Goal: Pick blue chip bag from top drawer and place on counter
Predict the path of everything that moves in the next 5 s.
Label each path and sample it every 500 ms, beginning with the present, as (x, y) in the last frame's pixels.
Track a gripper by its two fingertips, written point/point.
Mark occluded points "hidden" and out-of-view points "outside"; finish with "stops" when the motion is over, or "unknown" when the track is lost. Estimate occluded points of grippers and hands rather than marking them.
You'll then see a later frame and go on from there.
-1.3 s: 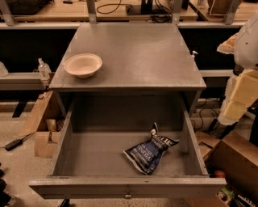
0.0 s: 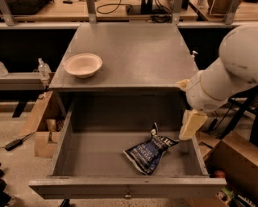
blue chip bag: (150, 151) (150, 151) (150, 151) (150, 151) (150, 151) (150, 151) (150, 152) (150, 153) (151, 152) (153, 150) (158, 145)
robot gripper: (176, 84)/(184, 138) (173, 85)/(184, 141) (162, 95)/(179, 148) (150, 108)/(175, 157) (145, 116)/(174, 161) (143, 123)/(172, 164) (142, 137)/(164, 170) (142, 148)/(156, 174) (143, 151)/(152, 169) (143, 149)/(152, 165) (146, 146)/(154, 159)

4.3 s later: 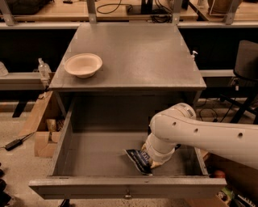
blue chip bag: (151, 152) (156, 147) (160, 120) (163, 83) (167, 46) (167, 37) (172, 32) (178, 30) (174, 32) (165, 36) (160, 37)
robot gripper: (142, 151)/(151, 167) (145, 147)/(154, 161) (148, 121)/(157, 135) (150, 84)/(161, 99) (152, 48)/(166, 63) (153, 37)/(165, 54) (159, 32)/(169, 48) (166, 29)/(174, 44) (164, 29)/(171, 44) (157, 32)/(161, 46) (152, 34)/(156, 48)

